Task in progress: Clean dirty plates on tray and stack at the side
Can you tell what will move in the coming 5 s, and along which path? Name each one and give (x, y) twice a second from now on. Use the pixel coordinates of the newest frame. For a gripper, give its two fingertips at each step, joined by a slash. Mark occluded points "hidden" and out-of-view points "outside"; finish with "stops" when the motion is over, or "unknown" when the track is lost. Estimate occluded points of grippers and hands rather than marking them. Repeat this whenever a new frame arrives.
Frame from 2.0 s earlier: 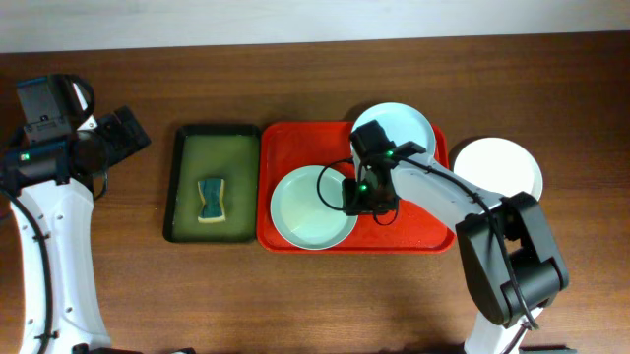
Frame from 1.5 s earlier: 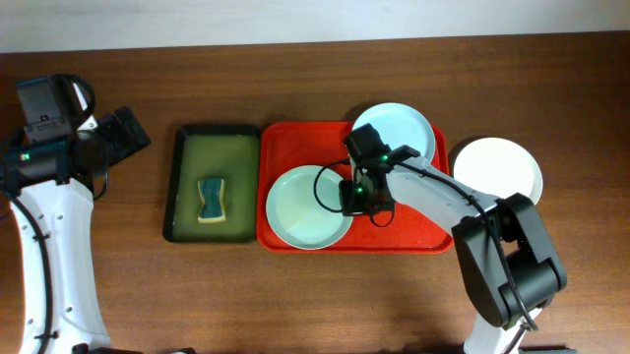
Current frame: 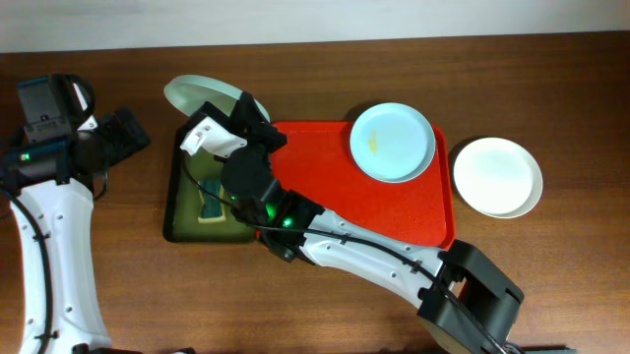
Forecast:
pale green plate: (217, 104) (229, 118) (349, 143) (501, 150) (499, 163) (498, 176) stops
light blue plate: (393, 143) (393, 143) (393, 143) (393, 143) (393, 143) (393, 143) (372, 164) (348, 192) (348, 192) (348, 192) (342, 191)
robot's right gripper: (245, 95)/(245, 95) (269, 121)/(269, 121) (363, 118)/(363, 118) (542, 197)/(542, 198) (461, 167)/(486, 176) (423, 140)/(435, 139) (416, 172)/(416, 172) (380, 152)/(408, 156) (389, 169)/(401, 168) (388, 184)/(392, 183) (372, 184)/(386, 184)

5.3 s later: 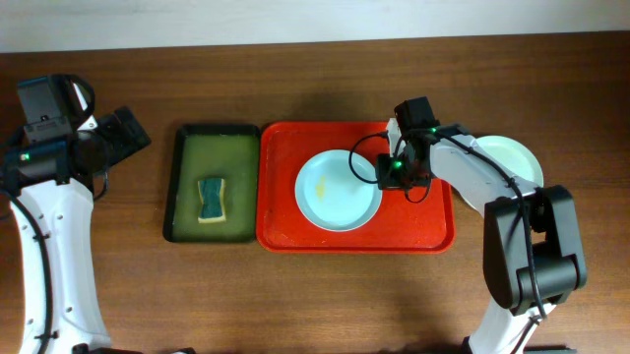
light blue plate: (339, 190) (337, 190) (336, 191) (336, 191) (335, 191) (334, 191) (332, 191) (326, 192) (319, 195) stops
green and yellow sponge: (212, 200) (212, 200) (212, 200) (208, 191) (195, 155) (201, 158) (224, 169) (265, 174) (294, 176) (292, 182) (290, 189)
robot's left gripper: (86, 158)/(135, 130) (191, 182)/(224, 175) (202, 201)/(220, 199) (213, 200)/(213, 200) (192, 156)/(192, 156) (193, 157)/(193, 157) (225, 167)/(225, 167) (257, 155)/(257, 155) (299, 174)/(299, 174) (297, 180)/(297, 180) (294, 189)/(294, 189)
robot's right gripper: (381, 184)/(383, 184) (377, 187)/(380, 187) (377, 187)/(379, 187) (374, 187)/(382, 187) (375, 187)/(380, 186) (377, 186)/(378, 186) (374, 188)/(375, 188) (367, 191)/(367, 191) (356, 195)/(361, 195) (358, 190)/(358, 190) (357, 191)/(357, 191)

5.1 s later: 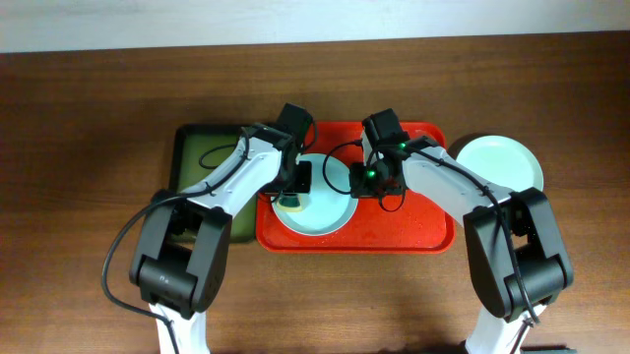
light blue plate: (314, 195) (315, 195) (316, 195) (316, 195) (315, 195) (314, 196) (314, 196) (314, 196) (316, 187) (267, 175) (215, 170)
green and yellow sponge: (289, 191) (298, 187) (300, 183) (305, 186) (303, 189) (258, 173) (213, 172) (203, 179) (203, 179) (203, 179) hidden
robot's left gripper: (294, 190)/(294, 190) (311, 187)/(311, 187) (302, 181)/(302, 181) (304, 187)/(304, 187) (336, 199)/(336, 199) (290, 182)/(290, 182) (202, 175)/(202, 175) (150, 117)/(202, 107) stops
robot's right gripper: (357, 191)/(357, 191) (358, 191)/(358, 191) (359, 191)/(359, 191) (359, 196)/(359, 196) (358, 196)/(359, 196) (337, 196)/(360, 197) (340, 195)/(368, 197) (343, 195)/(368, 196) (354, 198)/(354, 198) (311, 168)/(311, 168) (238, 145)/(238, 145)

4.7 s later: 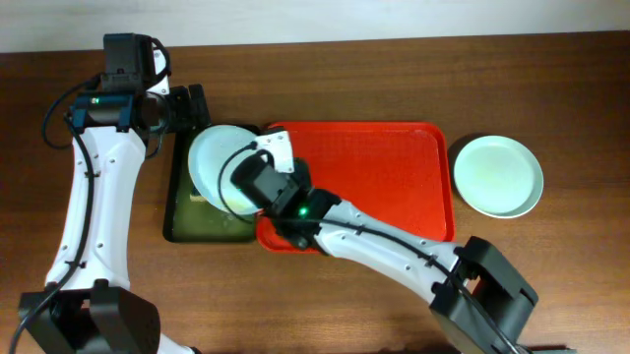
light blue plate: (232, 170) (203, 169) (228, 148) (276, 161) (504, 170) (501, 173) stops
robot's right gripper: (278, 163)/(278, 163) (230, 157)/(230, 157) (255, 137)/(255, 137) (317, 155)/(317, 155) (531, 200)/(532, 200) (443, 184)/(486, 191) (420, 189)/(464, 181) (523, 188)/(605, 188) (505, 212)/(581, 209) (435, 216)/(488, 210) (435, 216)/(487, 210)

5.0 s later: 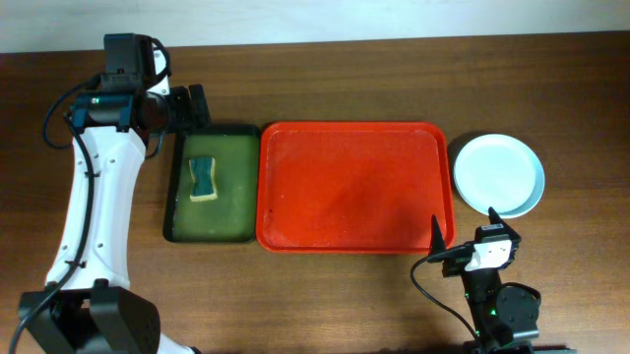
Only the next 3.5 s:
robot's left gripper: (150, 118)/(201, 107) (90, 107)/(160, 93) (122, 246)/(182, 233) (99, 216)/(171, 217) (150, 229)/(201, 219) stops

